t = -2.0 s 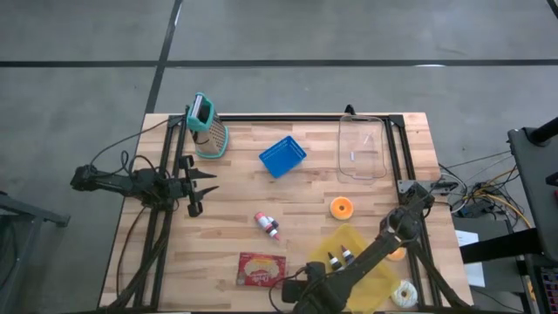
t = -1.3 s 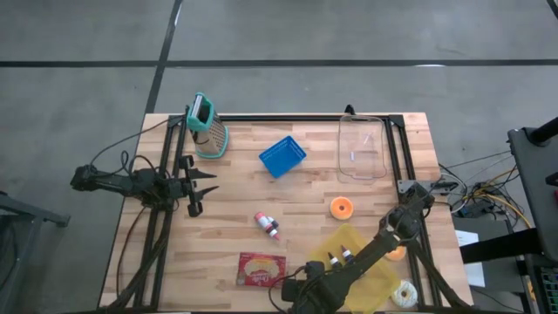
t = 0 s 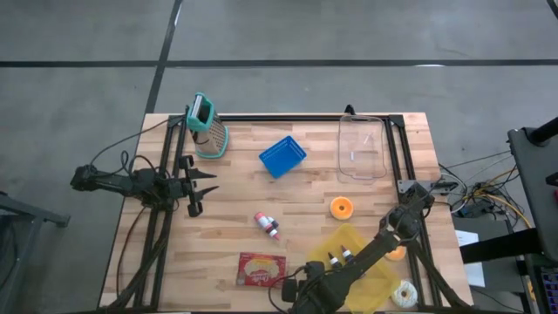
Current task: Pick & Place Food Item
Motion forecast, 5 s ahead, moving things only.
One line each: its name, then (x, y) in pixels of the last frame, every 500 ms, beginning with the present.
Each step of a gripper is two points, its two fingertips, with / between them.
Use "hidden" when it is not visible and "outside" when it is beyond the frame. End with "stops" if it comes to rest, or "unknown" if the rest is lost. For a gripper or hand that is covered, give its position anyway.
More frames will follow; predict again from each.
robot's right gripper: (305, 291)/(308, 291) (305, 291)/(308, 291) (303, 292)/(306, 292) (298, 281)/(302, 280) (309, 276)/(313, 275) (322, 283)/(325, 283) (328, 289)/(332, 288) (339, 263)/(343, 262) (348, 264)/(351, 263) (355, 281)/(358, 281) (366, 291)/(369, 289)

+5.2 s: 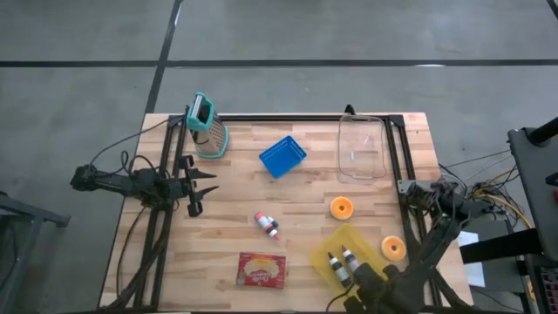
robot's right gripper: (364, 292)/(367, 290) (364, 299)/(367, 297) (364, 299)/(367, 296) (364, 298)/(367, 296) (360, 299)/(366, 294) (358, 301)/(367, 294) (358, 301)/(367, 295) (357, 304)/(365, 298) (347, 283)/(355, 279) (317, 248)/(323, 244) (301, 212)/(307, 207)

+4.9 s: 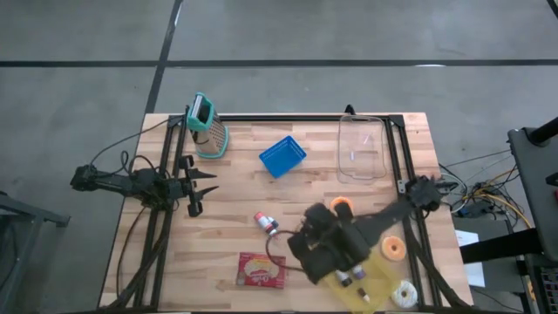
robot's right gripper: (303, 219)/(309, 215) (298, 197)/(304, 192) (273, 212)/(277, 206) (272, 212)/(276, 207) (275, 214)/(279, 209) (274, 219)/(281, 211) (273, 224)/(280, 217) (271, 227)/(278, 220) stops

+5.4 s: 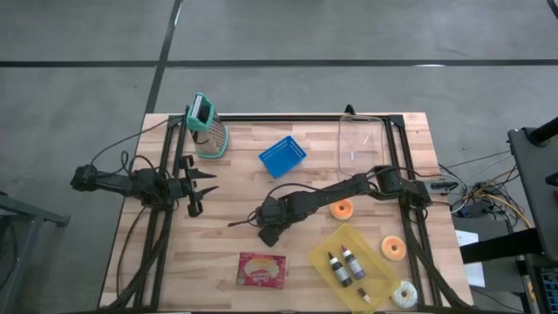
robot's right gripper: (274, 227)/(277, 225) (274, 227)/(276, 225) (274, 226)/(276, 223) (274, 217)/(276, 215) (279, 217)/(282, 214) (297, 229)/(300, 226) (317, 251)/(321, 249) (334, 258)/(338, 255) (341, 254)/(345, 252) (339, 254)/(343, 252) (334, 252)/(337, 250)

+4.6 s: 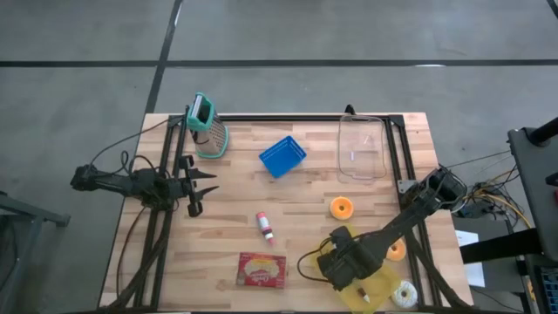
robot's right gripper: (337, 254)/(341, 252) (333, 252)/(337, 250) (332, 253)/(336, 252) (330, 255)/(334, 253) (329, 254)/(334, 252) (327, 254)/(335, 252) (326, 255)/(335, 252) (326, 254)/(335, 251) (317, 233)/(324, 229) (294, 220)/(300, 214) (278, 221)/(284, 215)

